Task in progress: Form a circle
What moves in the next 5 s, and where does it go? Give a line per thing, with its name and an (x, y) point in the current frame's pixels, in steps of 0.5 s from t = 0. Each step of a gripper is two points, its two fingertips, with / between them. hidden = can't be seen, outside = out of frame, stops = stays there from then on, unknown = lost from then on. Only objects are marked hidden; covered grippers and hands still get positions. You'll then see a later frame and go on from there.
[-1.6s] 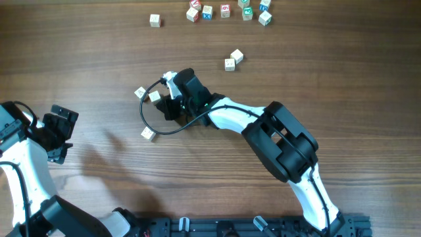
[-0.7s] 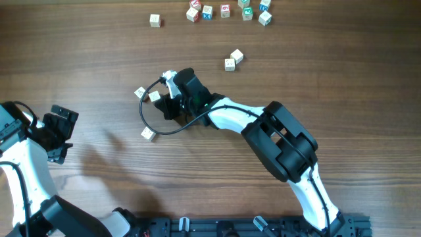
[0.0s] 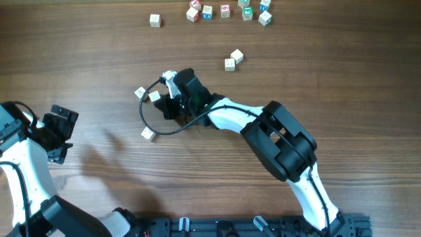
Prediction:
robot's right gripper: (157, 105)/(157, 105) (156, 105)/(156, 105) (156, 105)/(156, 105) (155, 104)/(155, 104) (155, 104)/(155, 104) (157, 110)/(157, 110) (174, 92)/(174, 92) (170, 86)/(170, 86) (164, 93)/(164, 93) (164, 95)/(164, 95) (165, 96)/(165, 96)

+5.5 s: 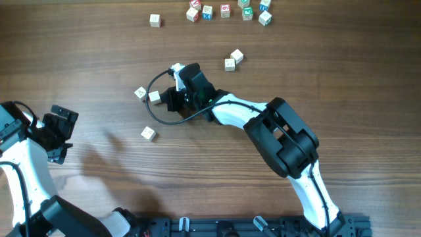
robot's right gripper: (162, 97)/(162, 97) (162, 97)/(162, 97) (161, 97)/(162, 97) (161, 96)/(161, 96) (161, 96)/(161, 96) (164, 62)/(164, 62) (149, 57)/(149, 57) (138, 77)/(138, 77) (139, 75)/(139, 75) (144, 81)/(144, 81) (143, 83)/(143, 83)

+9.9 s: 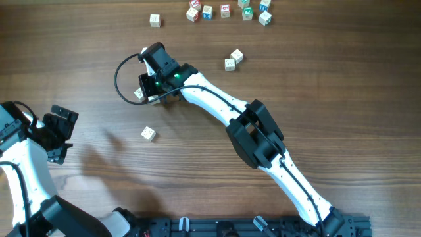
robot's left gripper: (67, 145)/(77, 115) (67, 145)/(77, 115) (67, 145)/(77, 115) (67, 145)/(77, 115) (66, 145)/(77, 115) (83, 131)/(90, 103) (139, 109)/(169, 104) (131, 134)/(161, 129) (143, 139)/(152, 138) (135, 135)/(153, 133) (140, 133)/(146, 132)
robot's right gripper: (143, 86)/(143, 86) (143, 87)/(143, 87) (143, 87)/(143, 87) (143, 86)/(143, 86) (206, 51)/(206, 51) (243, 63)/(266, 65) (267, 58)/(299, 62) (267, 53)/(301, 58) (266, 51)/(300, 55) stops

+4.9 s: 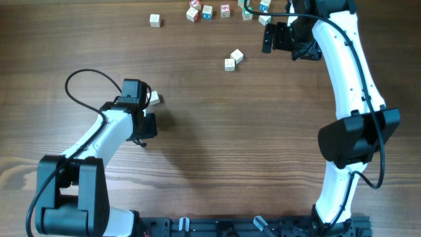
robot's left gripper: (139, 133)/(148, 132) (141, 117)/(146, 117) (132, 114)/(138, 115) (136, 113)/(141, 114) (133, 111)/(148, 114) (129, 110)/(150, 113) (123, 105)/(123, 105) (116, 105)/(116, 105) (127, 103)/(127, 103) (131, 103)/(131, 103) (136, 101)/(136, 101)
robot's right gripper: (266, 50)/(300, 55) (263, 32)/(296, 37) (262, 22)/(295, 27) stops

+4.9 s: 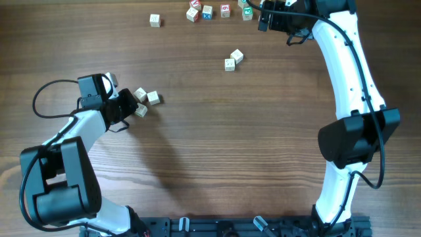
robot's left gripper: (136, 101)/(136, 101) (127, 109)/(127, 109) (129, 123)/(129, 123) (133, 116)/(133, 116) (138, 114)/(138, 114) (139, 117)/(139, 117) (140, 115)/(140, 115) (141, 114)/(141, 114) stops

